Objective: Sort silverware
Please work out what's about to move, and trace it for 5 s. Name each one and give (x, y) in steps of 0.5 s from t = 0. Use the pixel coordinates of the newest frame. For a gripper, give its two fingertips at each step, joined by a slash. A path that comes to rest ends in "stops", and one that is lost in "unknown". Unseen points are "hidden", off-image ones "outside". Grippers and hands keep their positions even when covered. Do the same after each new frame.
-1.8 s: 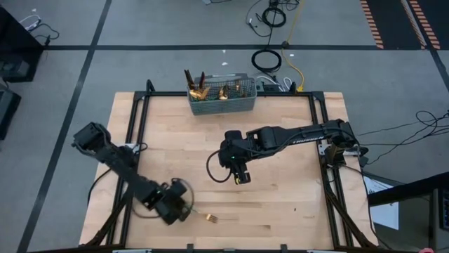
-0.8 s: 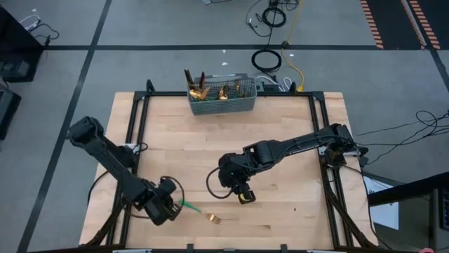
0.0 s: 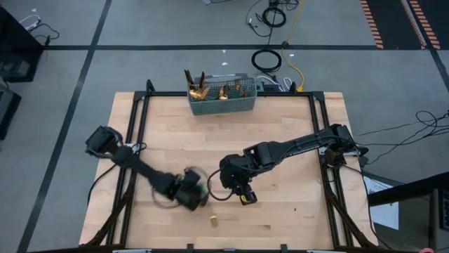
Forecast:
gold fork with green handle: (208, 204) (214, 202) (214, 202) (214, 202) (214, 202) (214, 202) (206, 191) (199, 141) (192, 82) (214, 80) (237, 79)
robot's left gripper: (200, 191)/(200, 191) (208, 164)/(208, 164) (164, 164)/(164, 164) (160, 171)/(160, 171) (161, 173)/(161, 173) (161, 174)/(161, 174) (160, 175)/(160, 175) (161, 174)/(161, 174) (163, 171)/(163, 171) (163, 169)/(163, 169) (165, 165)/(165, 165)
robot's right gripper: (232, 193)/(229, 186) (236, 196)/(232, 189) (220, 200)/(215, 194) (213, 202)/(207, 198) (214, 207)/(208, 203) (217, 203)/(215, 201) (214, 198)/(213, 198) (191, 148)/(191, 148) (195, 80)/(195, 80) (215, 66)/(215, 66) (237, 75)/(237, 75)

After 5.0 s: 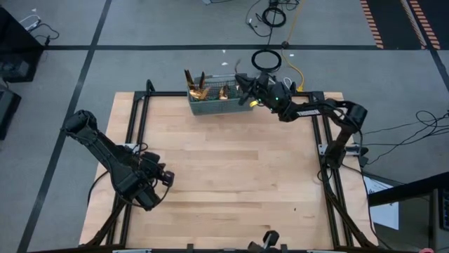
gold fork with green handle: (237, 79) (238, 79) (238, 82) (234, 90) stops
robot's left gripper: (165, 165)/(165, 165) (163, 163)/(163, 163) (163, 162)/(163, 162) (163, 162)/(163, 162) (172, 160)/(173, 160) (167, 139)/(167, 139) (157, 133)/(157, 133) (154, 135)/(154, 135) (157, 137)/(157, 137) (159, 132)/(159, 133) (168, 148)/(168, 148)
robot's right gripper: (237, 75)/(237, 75) (238, 75)/(238, 75) (238, 78)/(238, 78) (237, 79)/(240, 76) (245, 69)/(247, 64) (292, 109)/(289, 102) (310, 122)/(308, 115) (307, 127)/(303, 121) (285, 136)/(284, 131) (280, 146)/(279, 141) (281, 151)/(279, 145)

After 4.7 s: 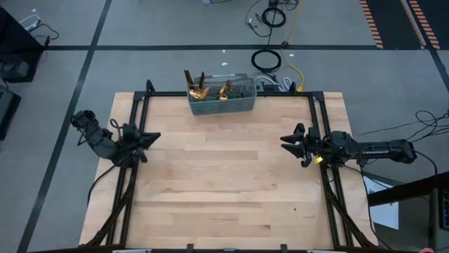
robot's left gripper: (161, 134)/(161, 134) (169, 167)/(169, 167) (168, 171)/(168, 172) stops
robot's right gripper: (281, 145)/(280, 139) (286, 159)/(283, 152) (289, 170)/(285, 162) stops

